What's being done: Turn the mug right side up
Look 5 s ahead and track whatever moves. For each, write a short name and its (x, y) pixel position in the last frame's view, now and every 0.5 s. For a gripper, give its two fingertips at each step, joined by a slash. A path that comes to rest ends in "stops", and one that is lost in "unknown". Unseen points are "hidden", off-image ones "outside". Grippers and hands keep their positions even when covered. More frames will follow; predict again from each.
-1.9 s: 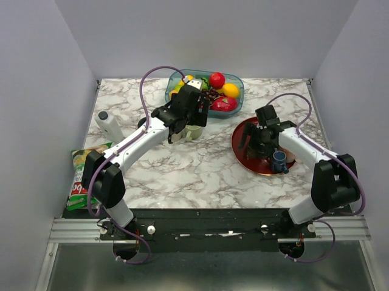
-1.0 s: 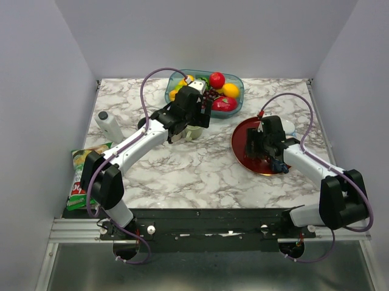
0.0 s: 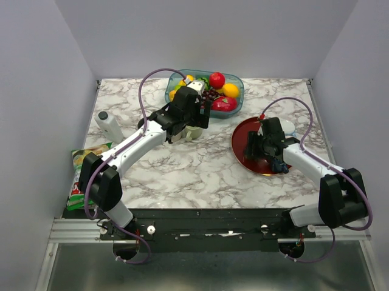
brown patterned mug: (252, 150) (251, 149) (251, 147) (249, 109) (236, 76) (234, 73) (235, 75) (234, 76) (224, 83) (215, 100) (214, 119)
robot's left gripper: (189, 115)/(208, 119) (188, 116)/(207, 120) (188, 117)/(207, 121) (198, 108)/(215, 113) (222, 92)/(230, 99) (228, 89)/(229, 92) (228, 91)/(229, 92) (229, 91)/(229, 91) (223, 93)/(223, 93) (210, 116)/(210, 116) (208, 128)/(208, 128)
robot's right gripper: (245, 153)/(258, 154) (249, 155)/(255, 155) (253, 154)/(253, 154) (251, 115)/(251, 115) (234, 89)/(234, 89) (231, 88)/(231, 88) (231, 90)/(231, 90) (231, 90)/(231, 90) (229, 96)/(237, 98) (247, 112)/(261, 119) (249, 120)/(264, 126)

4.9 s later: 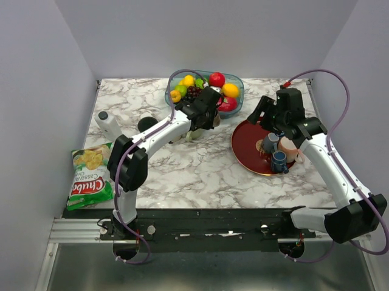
brown patterned mug: (214, 119) hidden hidden hidden hidden hidden (210, 128) stops
grey-blue patterned mug: (270, 142) (270, 142) (270, 142) (270, 142) (270, 143) (270, 143) (269, 144) (268, 144) (267, 143) (264, 141) (263, 139)
robot's left gripper: (208, 126)/(208, 126) (206, 133)/(206, 133) (206, 134)/(206, 134) (203, 133)/(210, 136) (199, 119)/(217, 126) (203, 115)/(222, 122) (204, 115)/(222, 122) (203, 114)/(222, 121) stops
robot's right gripper: (249, 118)/(264, 125) (249, 124)/(265, 130) (250, 125)/(266, 131) (250, 127)/(267, 133) (255, 134)/(273, 139) (259, 141)/(276, 143) (260, 145)/(277, 147) (260, 145)/(276, 145) (259, 143)/(268, 144) (263, 143)/(267, 143) (265, 141)/(268, 142)

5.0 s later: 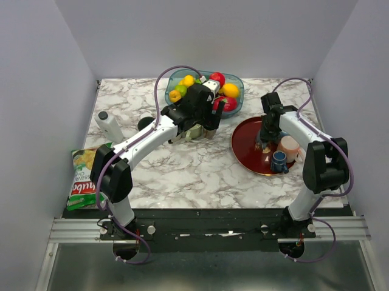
grey-blue patterned mug: (263, 139) (255, 122) (234, 96) (231, 69) (231, 64) (232, 65) (233, 68) (206, 81) hidden hidden hidden
robot's left gripper: (201, 115)/(219, 121) (203, 113)/(221, 118) (206, 104)/(221, 105) (212, 92)/(224, 90) (222, 80)/(228, 75) (229, 80)/(232, 75) (230, 81)/(230, 81) (210, 95)/(210, 95) (163, 135)/(163, 135) (150, 159)/(150, 159) (149, 164)/(149, 164)
robot's right gripper: (265, 141)/(268, 142) (258, 127)/(260, 127) (238, 103)/(240, 104) (235, 79)/(235, 80) (234, 74)/(234, 75) (234, 77)/(233, 78) (233, 78)/(234, 80) (230, 92)/(238, 100) (235, 104)/(249, 111) (236, 106)/(250, 114) (237, 109)/(251, 117)

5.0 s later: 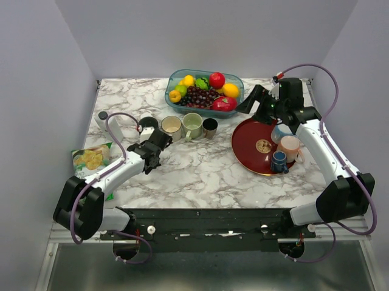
dark blue mug: (279, 162) (279, 162) (279, 162) (279, 162) (279, 162) (273, 161) (267, 158) (266, 156) (266, 154) stops
robot's left gripper: (149, 164)/(149, 164) (144, 163)/(152, 161) (138, 155)/(156, 150) (145, 132)/(166, 128) (154, 130)/(174, 127) (153, 128)/(174, 126) (153, 128)/(173, 125) (154, 128)/(174, 126) (156, 133)/(176, 131) stops
robot's right gripper: (237, 109)/(251, 117) (240, 115)/(257, 124) (255, 126)/(274, 133) (269, 150)/(290, 157) (269, 155)/(290, 162) (261, 157)/(280, 165) (253, 156)/(270, 165) (260, 159)/(267, 163) (260, 158)/(269, 161) (260, 156)/(267, 158) (262, 157)/(265, 158)

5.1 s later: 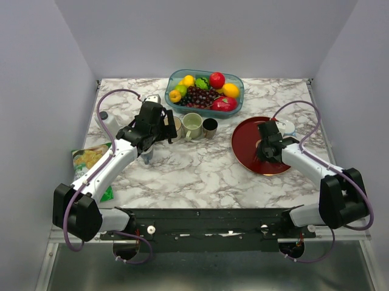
dark blue mug: (265, 152) (263, 147) (240, 111) (217, 91) (215, 79) (215, 75) (216, 77) (216, 78) (219, 79) (219, 79) (216, 83)
robot's left gripper: (155, 134)/(175, 131) (157, 132)/(177, 129) (176, 121)/(193, 120) (197, 105)/(209, 104) (210, 94)/(215, 89) (216, 93)/(218, 90) (217, 93)/(218, 90) (216, 92)/(216, 90) (216, 91)/(216, 91) (216, 91)/(216, 91) (215, 95)/(215, 95)
robot's right gripper: (263, 157)/(264, 157) (262, 151)/(262, 151) (241, 119)/(241, 119) (220, 103)/(220, 103) (218, 90)/(218, 90) (217, 89)/(217, 89) (217, 91)/(217, 91) (217, 92)/(217, 92) (218, 93)/(218, 93) (219, 92)/(219, 94) (222, 93)/(224, 95)

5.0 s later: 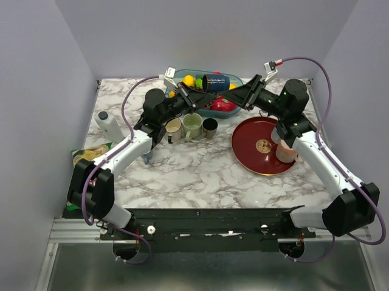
dark blue mug: (216, 84) (199, 100) (173, 127) (163, 146) (164, 150) stops
pink mug: (288, 150) (288, 150) (288, 150) (288, 150) (288, 150) (288, 150) (288, 150) (288, 150) (286, 150) (283, 150) (276, 150)
robot's left gripper: (214, 96)/(214, 96) (201, 109)/(201, 109) (170, 148)/(170, 148) (162, 154)/(162, 154) (163, 160)/(163, 160) (160, 158)/(170, 158) (158, 145)/(177, 145) (163, 137)/(181, 138) stops
robot's right gripper: (222, 93)/(224, 95) (229, 98)/(237, 102) (236, 108)/(253, 115) (241, 112)/(259, 119) (241, 116)/(260, 124) (248, 126)/(267, 133) (258, 129)/(278, 135) (279, 139)/(298, 148) (294, 140)/(310, 155) (284, 136)/(296, 151) (274, 140)/(284, 154)

